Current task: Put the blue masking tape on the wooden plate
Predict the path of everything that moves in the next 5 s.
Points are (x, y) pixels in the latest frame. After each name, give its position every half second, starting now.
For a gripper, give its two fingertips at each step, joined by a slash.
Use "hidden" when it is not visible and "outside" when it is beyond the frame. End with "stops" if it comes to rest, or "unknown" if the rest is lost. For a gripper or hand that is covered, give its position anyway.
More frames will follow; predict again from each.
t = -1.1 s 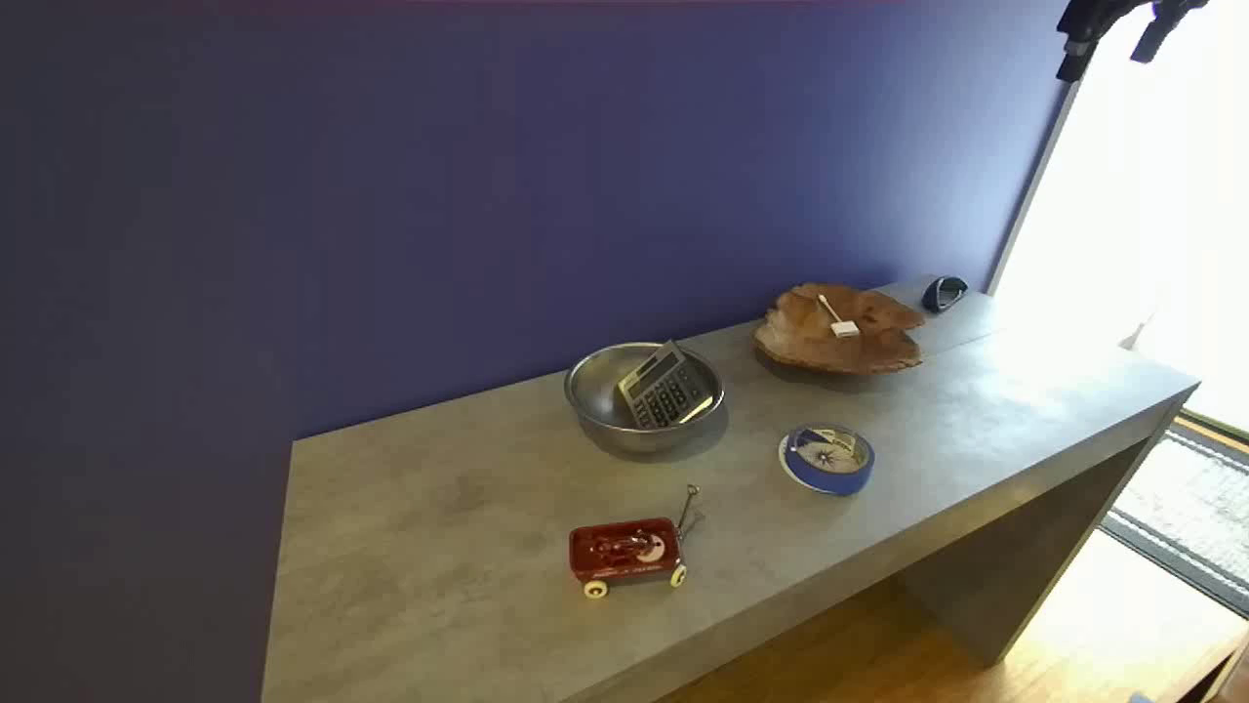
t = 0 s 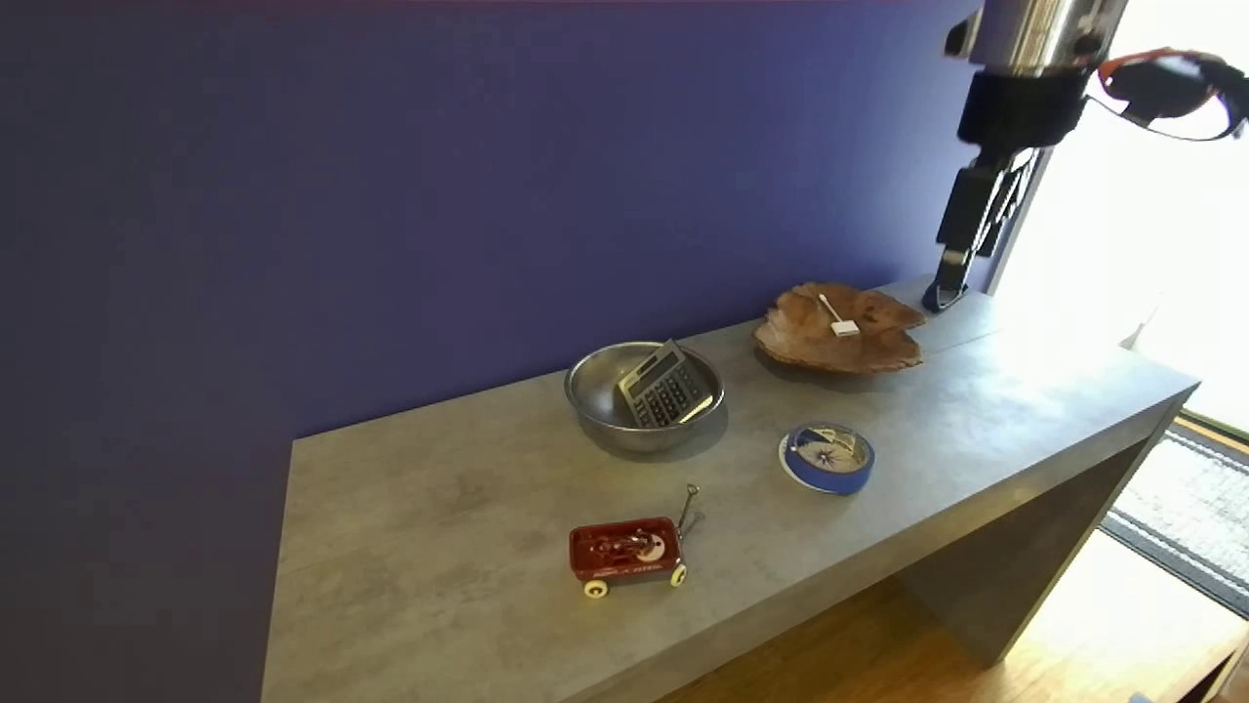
blue masking tape roll: (829, 459) (829, 459) (829, 459) (829, 459) (829, 459) (833, 453) (838, 408) (852, 339) (841, 305) (827, 329) (825, 346)
gripper: (976, 253)/(946, 282) (910, 356)/(884, 388) (897, 373)/(863, 400) (889, 418)/(845, 434) (876, 436)/(848, 446) (854, 445)/(849, 448) (869, 381)/(863, 383) (878, 336)/(871, 336) (871, 294)/(864, 293) (856, 326)/(842, 325) (871, 315)/(824, 310)

